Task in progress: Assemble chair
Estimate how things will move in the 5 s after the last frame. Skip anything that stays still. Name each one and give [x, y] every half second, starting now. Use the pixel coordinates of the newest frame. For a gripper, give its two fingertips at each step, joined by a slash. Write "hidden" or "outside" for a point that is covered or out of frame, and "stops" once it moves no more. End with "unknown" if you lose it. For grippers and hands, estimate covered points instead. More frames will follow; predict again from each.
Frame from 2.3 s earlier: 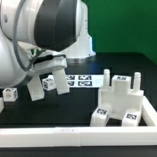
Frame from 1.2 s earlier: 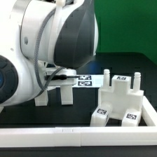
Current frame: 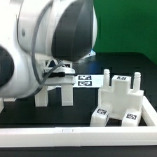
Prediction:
gripper: [26, 81]/[50, 80] [21, 80]/[47, 77] [16, 75]/[41, 72] [7, 74]/[26, 69] [8, 72]/[21, 70] [11, 72]/[20, 73] [17, 72]/[24, 79] [20, 75]/[23, 83] [30, 77]/[30, 87] [30, 79]/[27, 89] [41, 78]/[39, 90]

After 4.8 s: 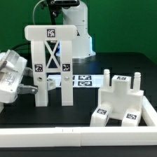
white chair backrest: [52, 62] [52, 62] [52, 62] [54, 51] [59, 52] [52, 60] [43, 68] [34, 76] [16, 83] [20, 85] [46, 91]
gripper: [39, 79]/[37, 90] [44, 78]/[42, 90] [44, 81]/[43, 87] [41, 74]/[39, 78] [39, 64]/[38, 66] [27, 63]/[30, 63] [29, 68]/[33, 68] [17, 70]/[26, 70] [2, 71]/[13, 72] [9, 74]/[20, 75] [39, 82]/[49, 84]

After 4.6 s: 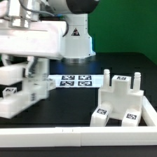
white chair backrest: [22, 86] [52, 92] [49, 93] [35, 91] [28, 91] [27, 94] [33, 100] [35, 102] [36, 104] [37, 105] [38, 107]
gripper: [13, 75]/[24, 76] [42, 83]/[52, 86] [28, 78]/[39, 82] [37, 85]/[47, 91] [20, 82]/[29, 90] [22, 86]/[31, 94] [22, 87]/[37, 101] [19, 84]/[40, 104] [20, 85]/[40, 105] [16, 88]/[40, 102] [4, 79]/[30, 88]

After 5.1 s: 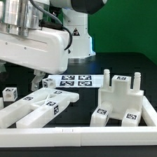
white chair backrest: [38, 107] [38, 107] [38, 107] [38, 107] [38, 107] [38, 107] [37, 106] [36, 103] [55, 86] [73, 70] [104, 58]
gripper: [4, 80]/[29, 88] [27, 93]/[50, 100] [26, 94]/[50, 100] [19, 93]/[44, 98] [32, 100]/[56, 105] [33, 110]/[56, 116] [40, 114]/[59, 120] [39, 108]/[49, 111] [63, 71]/[74, 73] [81, 67]/[94, 68] [109, 61]/[123, 62]

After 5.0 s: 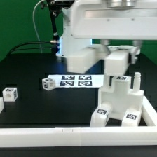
white chair backrest: [104, 58] [115, 59] [127, 64] [124, 64] [124, 63] [123, 65] [120, 70] [118, 76] [112, 84] stops
white chair seat with legs: [119, 102] [119, 102] [119, 102] [119, 102] [119, 102] [117, 102] [114, 102] [112, 102] [107, 102] stops
gripper: [109, 61]/[123, 62] [122, 63]/[136, 64] [136, 68]/[149, 69] [132, 69]/[146, 69] [131, 67]/[144, 68] [133, 68]/[146, 69] [127, 75]/[140, 76] [127, 79]/[140, 80] [120, 78]/[149, 80] [112, 61]/[143, 60] [105, 58]/[136, 57]

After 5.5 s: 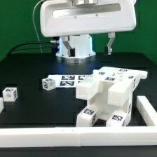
white cube nut: [49, 84] [49, 84] [49, 84] [49, 84] [49, 84] [49, 84] [49, 84] [49, 83] [48, 81] [51, 82] [61, 84]
gripper: [75, 56]/[105, 54] [67, 60]/[95, 57] [53, 66]/[78, 63] [43, 76]/[66, 72] [41, 78]/[63, 75] [38, 78]/[57, 74] [36, 84]/[53, 80] [41, 85]/[52, 83] [47, 82]/[53, 80] [50, 83]/[53, 80] [61, 85]/[60, 82]

